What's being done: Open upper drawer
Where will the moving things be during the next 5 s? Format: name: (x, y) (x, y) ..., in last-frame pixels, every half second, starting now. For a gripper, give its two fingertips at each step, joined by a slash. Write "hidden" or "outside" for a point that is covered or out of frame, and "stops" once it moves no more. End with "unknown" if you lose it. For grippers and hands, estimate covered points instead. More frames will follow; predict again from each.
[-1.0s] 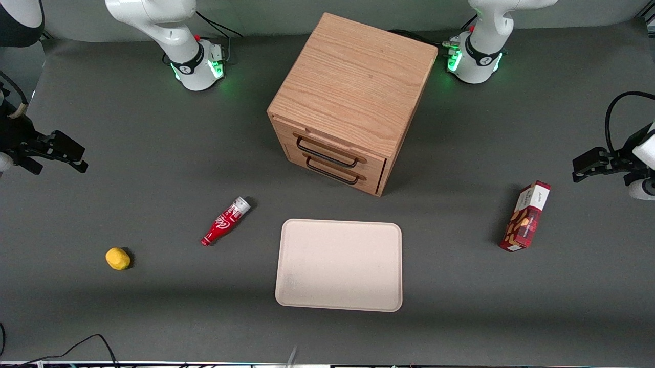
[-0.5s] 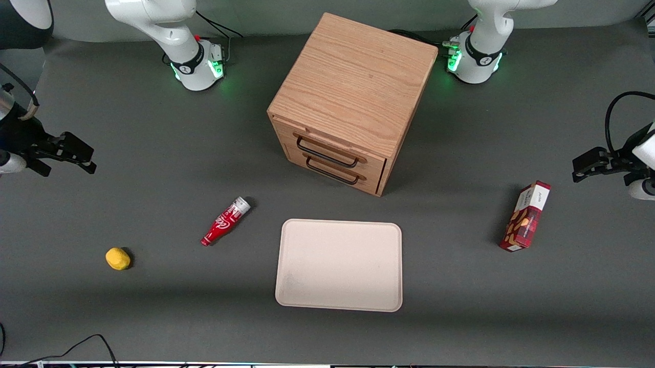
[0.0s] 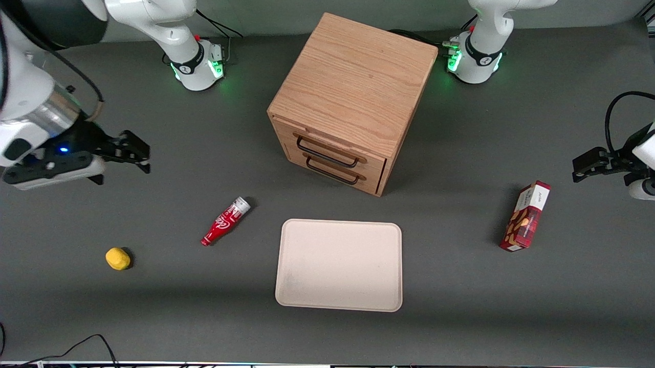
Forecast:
wooden upper drawer with black handle: (344, 114) (344, 114) (344, 114) (344, 114) (344, 114) (344, 114) (343, 117) (338, 127) (331, 142) (321, 164) (315, 176)
gripper: (105, 181)/(148, 171) (206, 170)/(245, 150) (266, 166)/(297, 141) (295, 176)/(316, 147) (304, 181)/(319, 150) (312, 187)/(326, 156) (320, 191)/(332, 161) (316, 204)/(327, 174) (302, 226)/(316, 195) (278, 250)/(296, 220) (262, 266)/(283, 237)

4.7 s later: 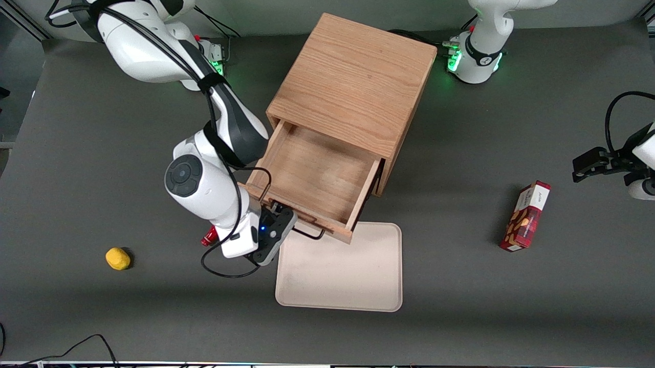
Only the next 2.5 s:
wooden upper drawer with black handle: (317, 172) (314, 178) (311, 185) stops
gripper: (271, 258)/(290, 228) (259, 268)/(280, 239) (259, 268)/(282, 239) (255, 255)/(281, 227) (164, 223)/(202, 205) (65, 185)/(112, 178)

